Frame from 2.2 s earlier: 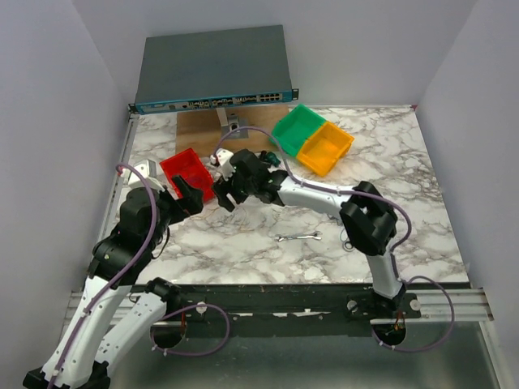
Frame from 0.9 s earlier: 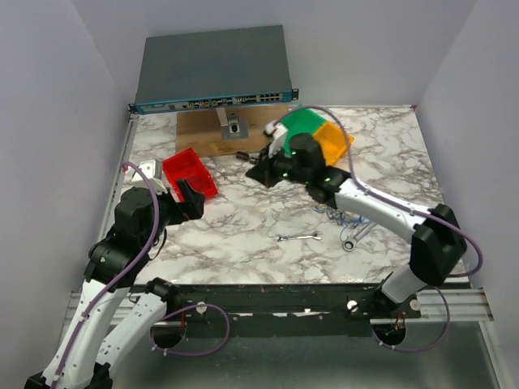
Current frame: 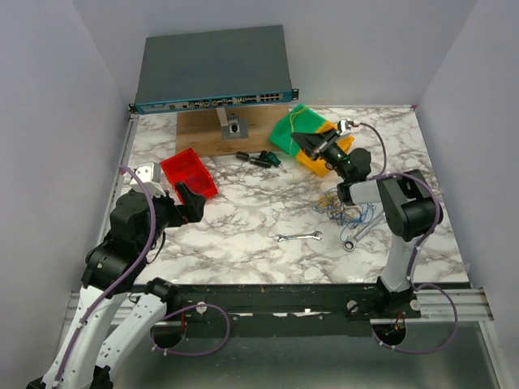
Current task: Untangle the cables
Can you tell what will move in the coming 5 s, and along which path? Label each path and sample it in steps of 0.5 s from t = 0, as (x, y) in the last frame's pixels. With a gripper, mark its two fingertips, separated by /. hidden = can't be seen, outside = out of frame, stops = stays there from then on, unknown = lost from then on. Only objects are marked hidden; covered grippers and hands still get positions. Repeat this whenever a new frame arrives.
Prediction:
green plastic bin: (295, 130) (295, 132) (295, 128) (296, 127) (296, 129) (300, 136) (314, 153) (318, 157) stops
yellow plastic bin: (325, 148) (323, 151) (322, 149) (322, 149) (322, 151) (327, 157) (342, 171) (347, 173) stops
thin yellow cable: (295, 130) (306, 106) (311, 111) (316, 132) (304, 133) (302, 139) (314, 154) (318, 157) stops
robot's left gripper: (175, 199)/(204, 196) (176, 200)/(205, 198) (177, 200)/(206, 198) (179, 199)/(207, 198) (180, 199)/(208, 198) (183, 199)/(211, 199) (184, 200)/(212, 200) (183, 201)/(212, 202) (183, 198)/(212, 200) (184, 199)/(213, 201) (189, 199)/(217, 202)
robot's right gripper: (293, 134)/(293, 134) (293, 98)/(293, 98) (296, 97)/(296, 97) (304, 113)/(304, 113) (306, 113)/(306, 113) (304, 129)/(304, 129) (320, 149)/(324, 150) (320, 138)/(333, 141) (316, 121)/(333, 125) (322, 136)/(322, 136) (320, 149)/(321, 150)

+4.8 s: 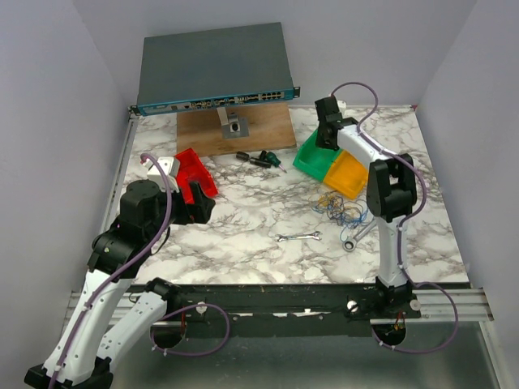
thin blue cable: (345, 211) (345, 211) (345, 211) (345, 211) (341, 216) (325, 215) (312, 213) (310, 214) (312, 195) (305, 189) (292, 204)
thin blue cable: (344, 210) (344, 210) (344, 210) (343, 210) (337, 214) (320, 212) (307, 208) (302, 211) (295, 196) (287, 189) (280, 198)
thin blue cable: (345, 211) (345, 211) (345, 211) (344, 212) (336, 216) (319, 212) (305, 209) (298, 212) (287, 198) (276, 190) (269, 197)
dark and yellow cable tangle: (336, 207) (336, 207) (336, 207) (336, 208) (329, 212) (312, 208) (300, 205) (292, 208) (272, 198) (259, 192) (252, 196)
robot's left gripper: (185, 199)/(214, 201) (206, 205)/(231, 208) (261, 215)/(284, 221) (301, 199)/(323, 207) (325, 208)/(331, 210) (297, 209)/(297, 209) (289, 209)/(289, 209) (281, 210)/(281, 210) (248, 205)/(248, 205) (238, 197)/(238, 197) (234, 199)/(234, 199)
robot's right gripper: (324, 147)/(324, 147) (320, 137)/(330, 139) (332, 154)/(354, 159) (348, 187)/(371, 197) (351, 196)/(372, 208) (338, 209)/(358, 220) (323, 211)/(338, 220) (324, 213)/(325, 213) (352, 181)/(352, 181) (381, 144)/(382, 144) (337, 194)/(357, 201)

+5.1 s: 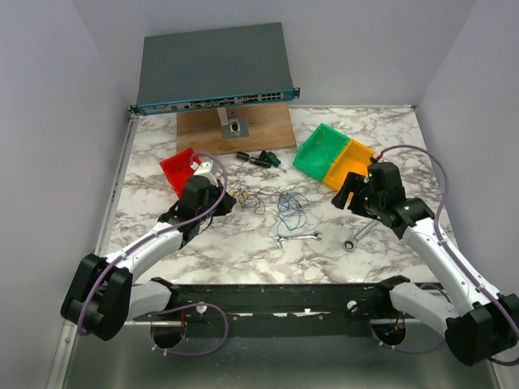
thin blue cable: (288, 211) (285, 212) (285, 212) (314, 194) (333, 185) (312, 205) (292, 213) (276, 216) (275, 216) (284, 209) (364, 176)
thin blue cable: (279, 203) (277, 203) (277, 203) (279, 199) (277, 198) (267, 209) (263, 213) (261, 215) (261, 216) (266, 212) (261, 209)
thin blue cable: (268, 202) (267, 203) (267, 203) (265, 198) (262, 197) (257, 208) (255, 214) (256, 217) (256, 218) (260, 216) (257, 213)
dark and yellow cable tangle: (251, 199) (250, 199) (250, 199) (251, 197) (251, 197) (249, 208) (247, 214) (247, 216) (247, 216) stops
robot's left gripper: (234, 199)/(234, 199) (235, 200)/(235, 200) (234, 200)/(234, 200) (220, 194)/(220, 194) (217, 196)/(217, 196) (212, 198)/(212, 198) (215, 197)/(235, 196) (237, 197)/(258, 200) (244, 204)/(266, 204) (256, 210)/(262, 209) (249, 204)/(249, 204)
robot's right gripper: (333, 201)/(353, 207) (301, 220)/(319, 221) (303, 217)/(304, 217) (362, 177)/(362, 177) (424, 153)/(424, 153) (419, 167)/(424, 170) (320, 200)/(346, 202) (292, 218)/(311, 212) (292, 221)/(299, 218) (299, 205)/(299, 205) (374, 174)/(374, 174)

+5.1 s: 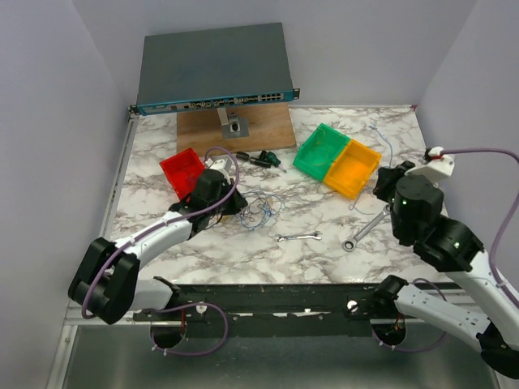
thin blue cable: (375, 172) (369, 148) (356, 133) (364, 121) (361, 127) (354, 171) stops
thin blue cable: (260, 209) (258, 208) (257, 208) (256, 207) (256, 207) (255, 206) (255, 206) (255, 206) (258, 207) (255, 207) (269, 196)
robot's right gripper: (382, 169)/(382, 169) (372, 138)/(372, 138) (369, 122)/(369, 122) (372, 111)/(372, 111) (369, 111)/(369, 111) (361, 169)/(361, 169) (351, 175)/(351, 175) (347, 162)/(360, 170) (295, 189)/(313, 189) (271, 206)/(283, 204) (286, 195)/(286, 195)

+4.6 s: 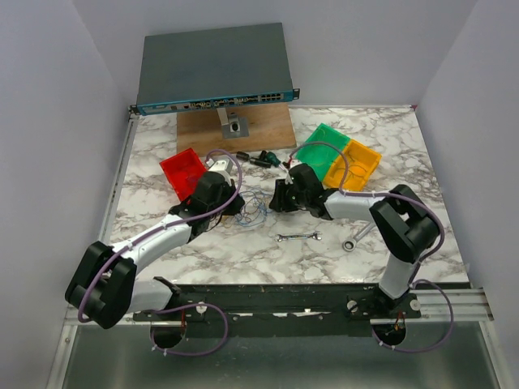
thin blue cable: (254, 207) (274, 192) (334, 175) (393, 158) (358, 162) (349, 139) (354, 140) (350, 167) (347, 174) stops
thin blue cable: (252, 210) (254, 207) (258, 215) (262, 222) stops
robot's right gripper: (270, 206)/(277, 205) (300, 179)/(300, 179) (385, 153)/(385, 153) (408, 139)/(408, 139) (375, 136)/(375, 136) (372, 90)/(372, 90) (390, 89)/(390, 89) (364, 153)/(364, 153) (373, 161)/(374, 161) (396, 154)/(396, 155) (364, 160)/(364, 161)

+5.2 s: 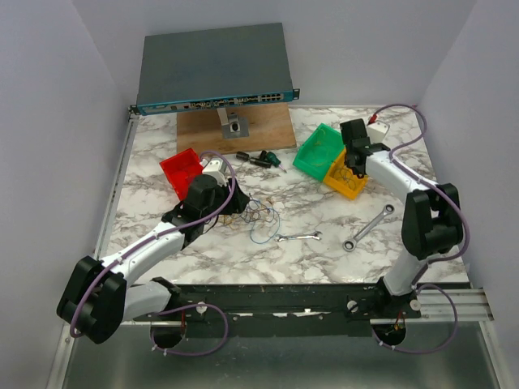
thin blue cable: (263, 222) (263, 222) (263, 222) (263, 222) (263, 222) (263, 222) (266, 220) (293, 181) (322, 140) (360, 119) (358, 157)
dark and yellow cable tangle: (248, 211) (248, 211) (248, 211) (248, 211) (250, 212) (251, 213) (254, 212) (257, 213) stops
robot's left gripper: (237, 198)/(248, 198) (237, 198)/(249, 198) (236, 198)/(248, 198) (237, 198)/(249, 199) (237, 200)/(253, 202) (234, 206)/(252, 207) (235, 208)/(253, 209) (236, 206)/(253, 208) (236, 210)/(253, 211) (240, 213)/(242, 213) (240, 208)/(240, 208)
robot's right gripper: (360, 165)/(360, 165) (356, 168)/(356, 168) (356, 155)/(356, 155) (349, 159)/(368, 170) (293, 189)/(309, 189) (272, 214)/(284, 212) (276, 209)/(276, 209) (283, 161)/(283, 161) (336, 114)/(336, 114) (392, 100)/(392, 100) (381, 130)/(381, 130)

